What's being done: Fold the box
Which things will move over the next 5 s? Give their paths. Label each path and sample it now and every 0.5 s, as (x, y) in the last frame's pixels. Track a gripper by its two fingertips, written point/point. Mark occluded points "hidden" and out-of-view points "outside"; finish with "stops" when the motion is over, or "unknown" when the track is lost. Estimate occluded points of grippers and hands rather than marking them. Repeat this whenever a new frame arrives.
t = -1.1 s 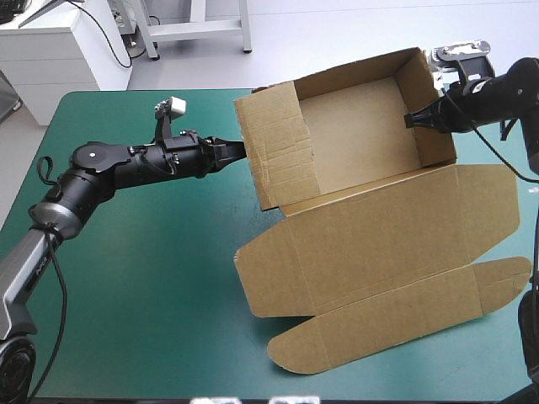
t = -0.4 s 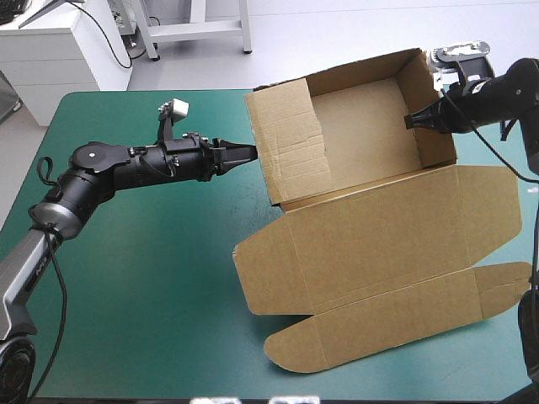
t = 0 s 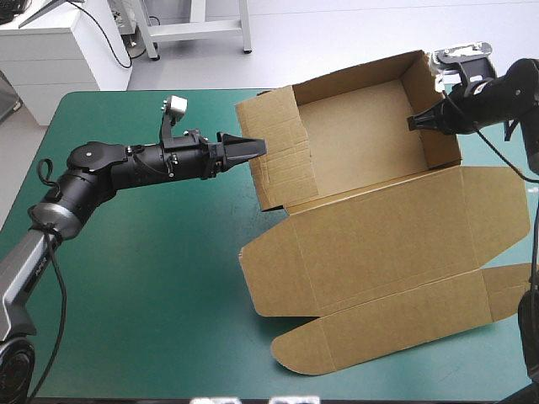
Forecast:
brown cardboard box: (382, 212) (380, 207) (378, 202) (376, 199) (378, 200) (371, 205) (343, 227) (318, 257) (314, 265) (310, 265) (308, 264)
left gripper: (266, 151)/(264, 143) (273, 158)/(270, 150) (281, 164)/(275, 156) (285, 159)/(271, 146) (280, 161)/(264, 149) (271, 162)/(255, 157) (257, 165)/(247, 164) (248, 180)/(241, 180) (249, 187)/(241, 187) (252, 178)/(242, 176) (258, 157)/(244, 152)
right gripper: (427, 121)/(436, 118) (418, 113)/(428, 110) (410, 106)/(420, 102) (410, 107)/(420, 104) (412, 107)/(422, 104) (410, 113)/(420, 110) (396, 143)/(405, 141) (381, 181)/(389, 180) (376, 192)/(384, 191) (368, 188)/(382, 185) (355, 171)/(383, 166)

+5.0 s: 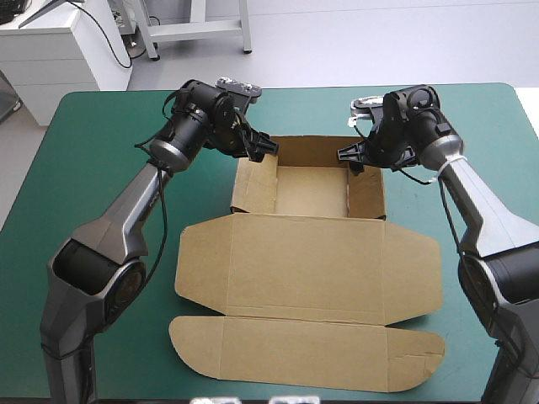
brown cardboard box: (308, 264) (308, 264) (308, 264) (316, 263) (371, 252) (473, 225) (477, 237) stops
left gripper: (260, 159)/(245, 154) (213, 218)/(200, 204) (169, 294)/(156, 267) (149, 351)/(139, 308) (150, 360)/(142, 312) (152, 358)/(145, 311) (151, 357)/(145, 309) (151, 356)/(143, 308) (151, 355)/(144, 307) (154, 353)/(146, 301) (149, 364)/(141, 303)
right gripper: (355, 173)/(382, 167) (354, 180)/(388, 176) (353, 191)/(391, 188) (362, 188)/(393, 188) (394, 184)/(403, 183) outside outside outside (452, 175)/(489, 150) (434, 268)/(457, 222) (431, 328)/(459, 270)

